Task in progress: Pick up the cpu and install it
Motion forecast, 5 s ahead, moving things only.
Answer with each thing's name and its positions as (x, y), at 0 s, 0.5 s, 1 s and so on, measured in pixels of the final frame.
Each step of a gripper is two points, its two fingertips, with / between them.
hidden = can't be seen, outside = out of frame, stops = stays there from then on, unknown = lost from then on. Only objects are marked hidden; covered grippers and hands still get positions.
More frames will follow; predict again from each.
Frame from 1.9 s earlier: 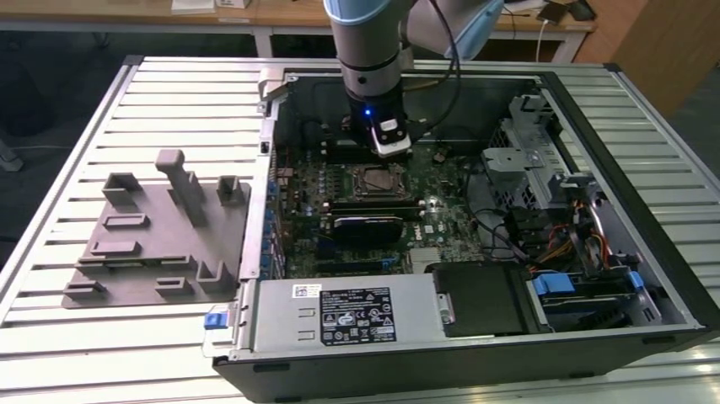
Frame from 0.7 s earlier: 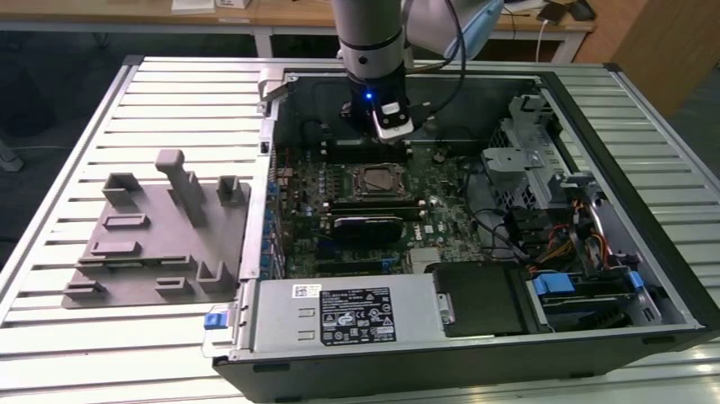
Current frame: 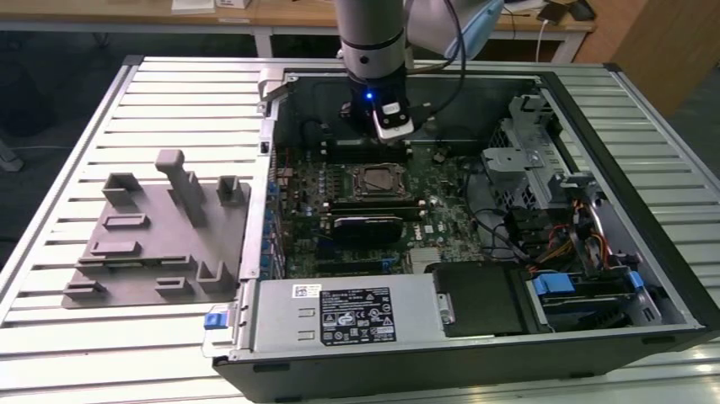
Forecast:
gripper: (384, 155)/(383, 155) (382, 158)/(381, 158) (381, 165)/(381, 165) (381, 172)/(381, 172) (379, 177)/(379, 176) (376, 180)/(375, 180) (375, 180)/(375, 180) (378, 180)/(378, 180) stops

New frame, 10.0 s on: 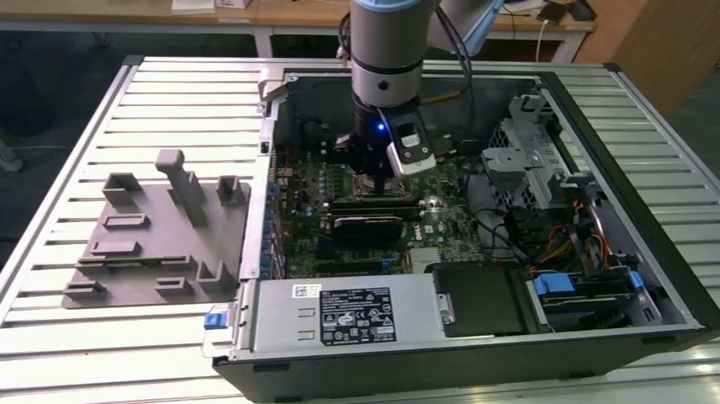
gripper: (379, 194)/(378, 194) (373, 197)/(373, 197) (369, 199)/(368, 199) (364, 201)/(363, 201) (361, 200)/(361, 200) (361, 201)/(361, 201) (360, 204)/(360, 204) (358, 203)/(358, 203) stops

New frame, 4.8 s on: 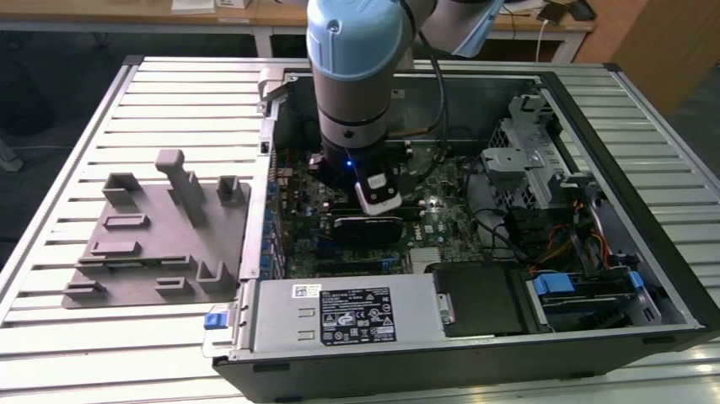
gripper: (353, 202)/(353, 202) (353, 201)/(353, 201) (353, 199)/(352, 199) (353, 198)/(352, 198) (353, 199)/(352, 199) (353, 196)/(352, 196) (353, 192)/(353, 192) (354, 190)/(353, 190) (354, 193)/(354, 193) (357, 193)/(356, 193) (366, 193)/(365, 193)

